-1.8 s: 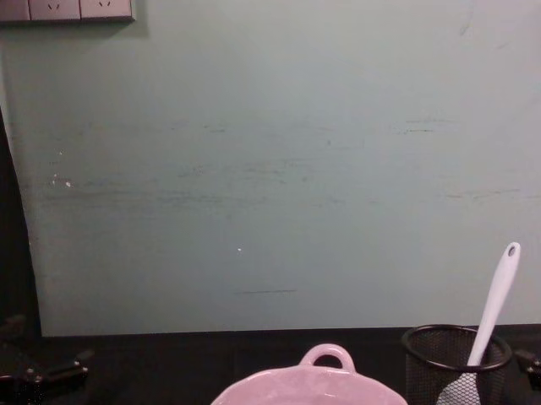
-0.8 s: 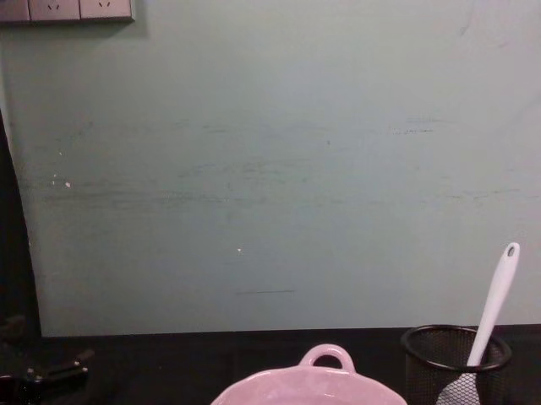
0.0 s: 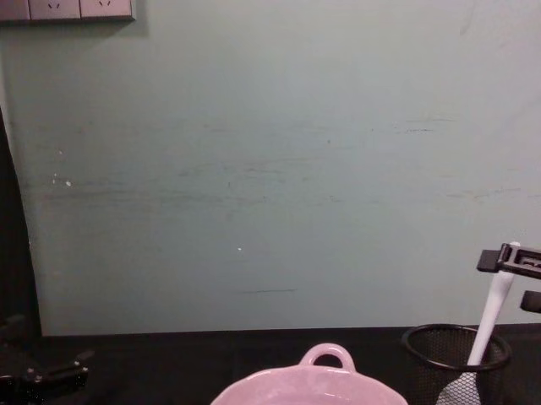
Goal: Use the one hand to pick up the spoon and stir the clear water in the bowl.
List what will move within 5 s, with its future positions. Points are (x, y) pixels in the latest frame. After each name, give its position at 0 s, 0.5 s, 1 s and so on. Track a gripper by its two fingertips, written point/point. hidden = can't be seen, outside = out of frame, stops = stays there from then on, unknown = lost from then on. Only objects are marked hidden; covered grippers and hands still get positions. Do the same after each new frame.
white spatula spoon: (481, 340) (481, 340) (481, 339) (479, 338) (477, 325) (470, 279) (386, 256) (310, 253) (266, 331) (310, 334) (310, 348)
robot's right gripper: (483, 261)/(525, 297) (463, 264)/(506, 292) (466, 265)/(501, 287) (478, 272)/(492, 281) (484, 274)/(490, 277) (489, 184)/(495, 185) (416, 85)/(421, 85) (302, 199)/(307, 198) (256, 268)/(262, 265) (301, 259)/(307, 255) (300, 294)/(306, 290)

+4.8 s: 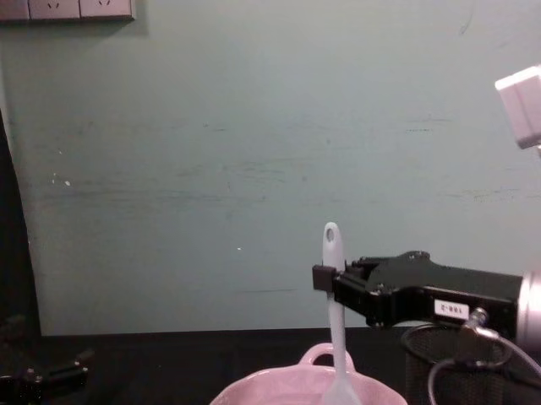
white spatula spoon: (340, 341) (266, 359) (288, 322) (328, 327) (282, 343) (293, 319) (331, 329) (274, 324) (324, 298) (320, 335) (304, 328)
robot's right gripper: (318, 276)/(324, 271) (249, 294)/(256, 291) (277, 249)/(284, 246) (319, 270)/(326, 266) (257, 276)/(265, 272) (289, 240)/(297, 236) (315, 260)/(323, 256) (268, 253)/(275, 250) (314, 234)/(321, 232) (338, 258)/(345, 255) (270, 259)/(277, 256)

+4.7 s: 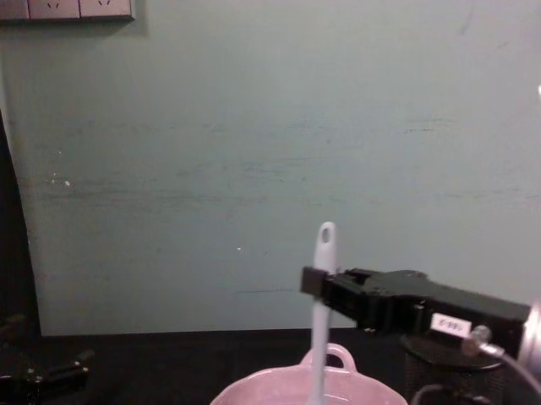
white spatula spoon: (318, 349) (295, 314) (334, 313) (300, 331) (314, 330) (345, 324) (351, 319) (351, 315) (351, 311) (312, 343) (281, 334)
robot's right gripper: (308, 277)/(315, 274) (275, 245)/(283, 243) (328, 244)/(336, 241) (291, 265)/(299, 262) (268, 251)/(276, 248) (327, 252)/(334, 249) (290, 272)/(298, 269) (268, 255)/(277, 253) (332, 245)/(340, 242) (291, 285)/(298, 282) (259, 265)/(268, 262)

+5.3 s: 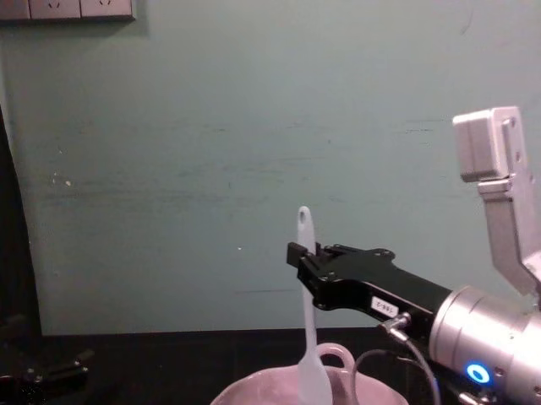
white spatula spoon: (310, 314) (328, 273) (395, 233) (475, 215) (469, 280) (465, 314) (466, 327) (466, 333) stops
robot's right gripper: (294, 250)/(302, 247) (312, 225)/(320, 224) (397, 124)/(404, 126) (489, 144)/(495, 147) (476, 213)/(482, 216) (471, 249)/(477, 252) (469, 263)/(475, 266) (469, 270)/(475, 273) (456, 264)/(480, 277) (459, 282)/(509, 284) (513, 293)/outside

